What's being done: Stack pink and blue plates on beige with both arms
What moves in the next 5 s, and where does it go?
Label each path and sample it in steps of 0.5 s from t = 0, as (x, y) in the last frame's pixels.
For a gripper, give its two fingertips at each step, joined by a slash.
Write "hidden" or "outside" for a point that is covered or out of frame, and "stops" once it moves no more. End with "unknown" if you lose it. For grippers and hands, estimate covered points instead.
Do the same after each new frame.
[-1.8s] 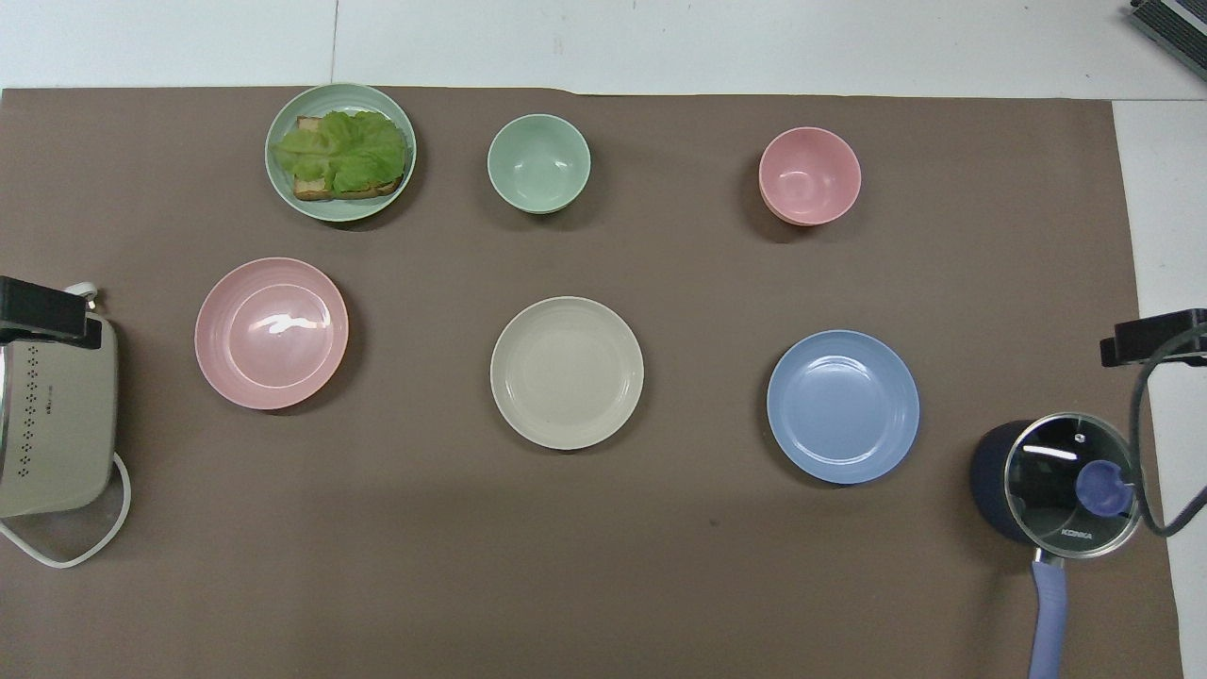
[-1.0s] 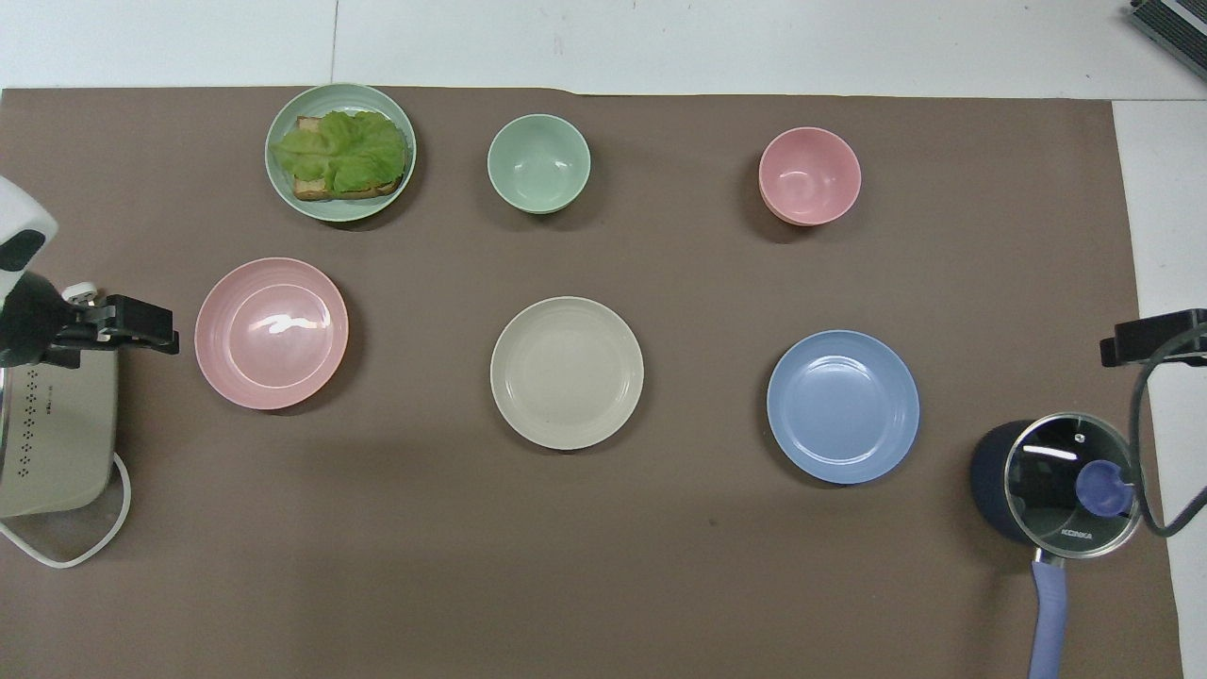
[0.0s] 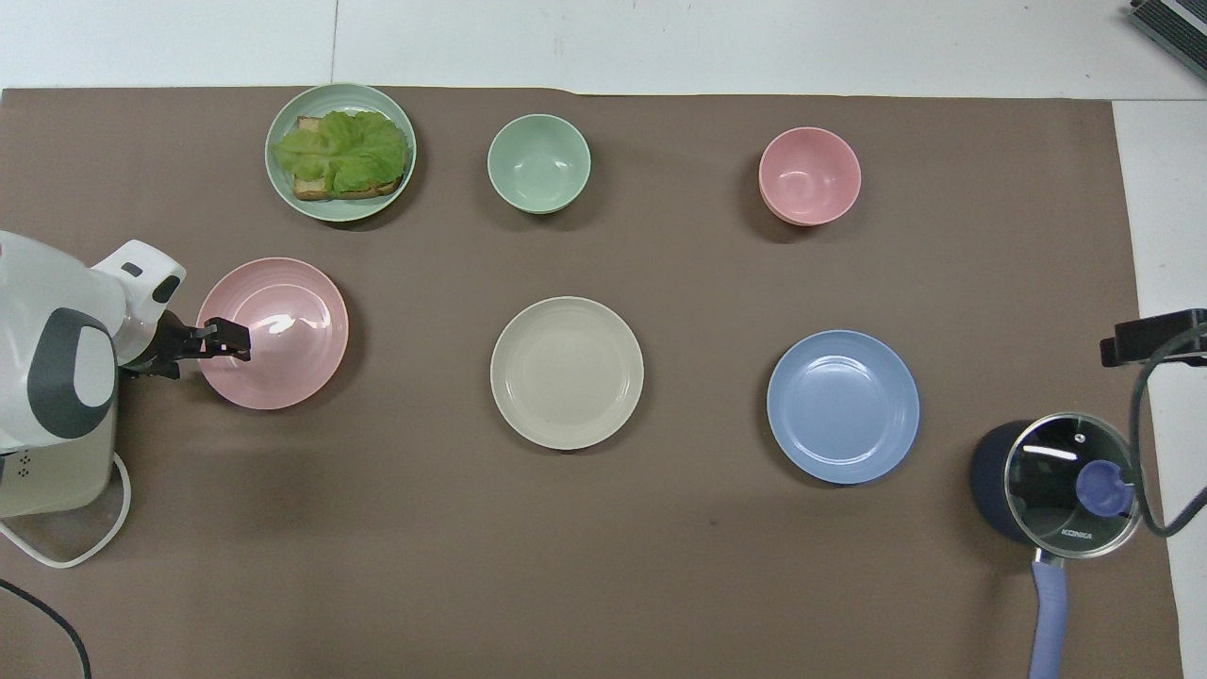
pink plate: (272, 334) (279, 340) (280, 336) (317, 316) (442, 323) (553, 349) (564, 367) stops
robot's left gripper: (243, 351)/(177, 368) (232, 368)/(210, 374) (202, 354)/(198, 355) (213, 334)/(209, 336) (367, 337)/(363, 338) (479, 369)/(475, 371) (495, 387)/(491, 388) (516, 377)/(475, 391) (421, 325)/(351, 347) (248, 303)/(164, 313) (159, 308)/(58, 311)

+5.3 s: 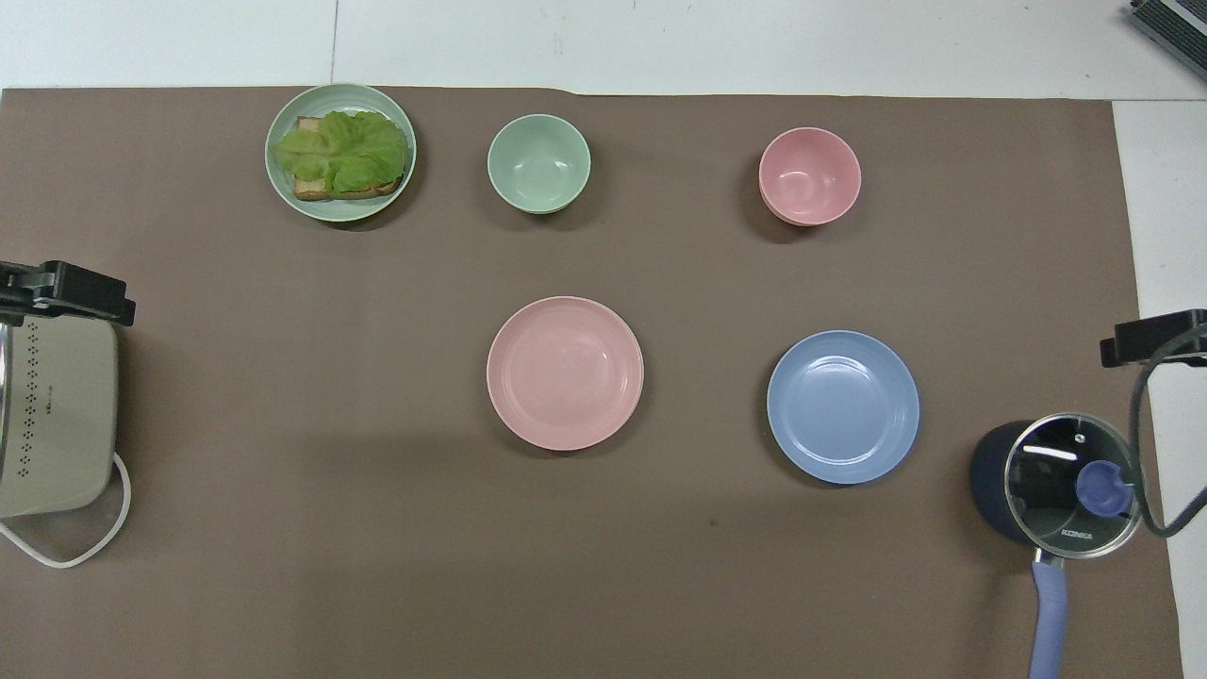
robot's left gripper: (122, 311)/(18, 313) (92, 312)/outside stops
robot's right gripper: outside/(1116, 350) outside/(1116, 350) outside/(1116, 350) outside/(1116, 350) outside/(1116, 350) outside/(1116, 353) outside/(1101, 345) (1073, 341)/(983, 344) (1000, 361)/(928, 376) (961, 398)/(899, 413) (925, 415)/(900, 420)

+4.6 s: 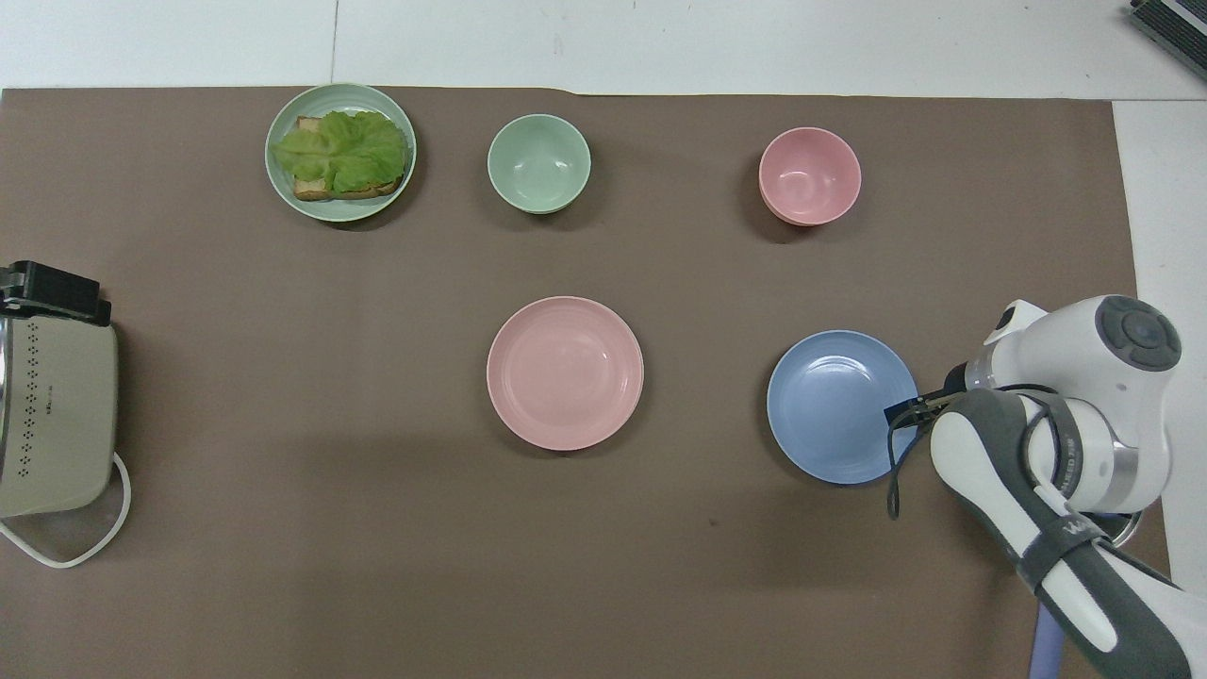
blue plate: (843, 405) (843, 413) (852, 396) (834, 381) (708, 369) (599, 356) (566, 364) stops
robot's right gripper: (956, 404)/(895, 419) (917, 415)/(905, 418) (922, 402)/(917, 403) (933, 367)/(929, 368) (783, 381)/(779, 380) (675, 383)/(671, 382) (632, 392)/(629, 391) (637, 389)/(633, 387) (657, 390)/(626, 379) (724, 354)/(655, 344) (864, 301)/(789, 299)

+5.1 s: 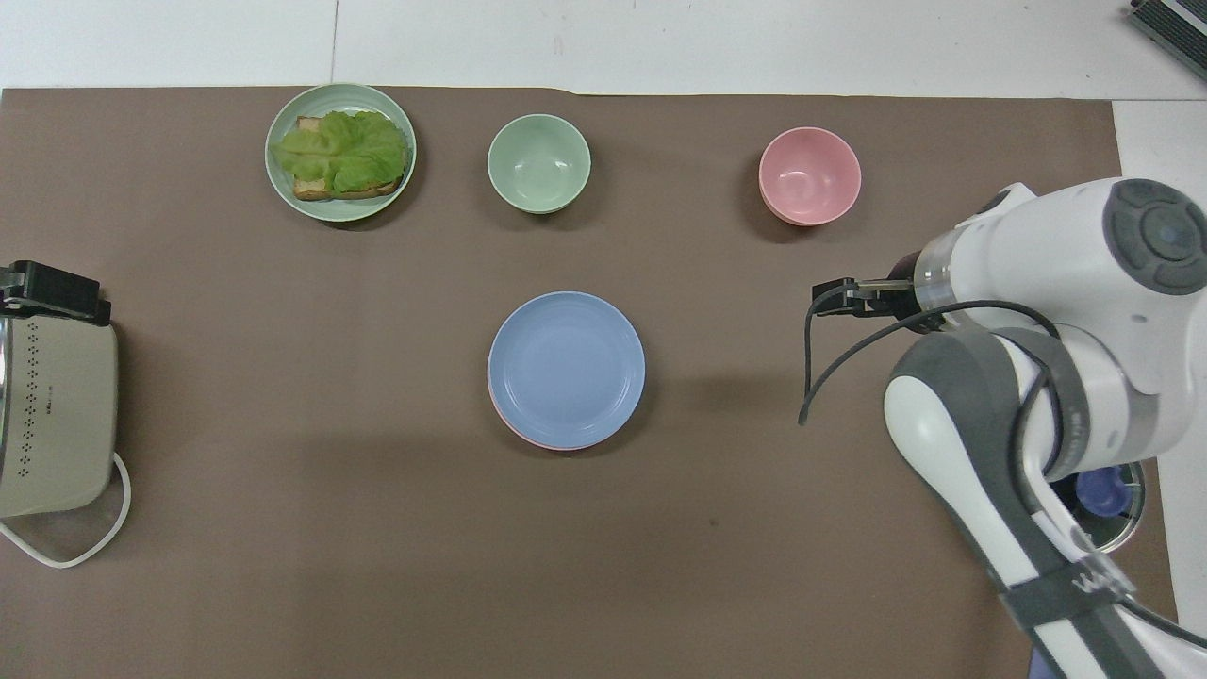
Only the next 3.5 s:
robot's right gripper: (901, 308)/(824, 305) (1017, 330)/(938, 320) (1144, 314)/(1044, 304) (1174, 330)/(1065, 325) outside/(1097, 338) (1193, 334)/(1081, 334) stops

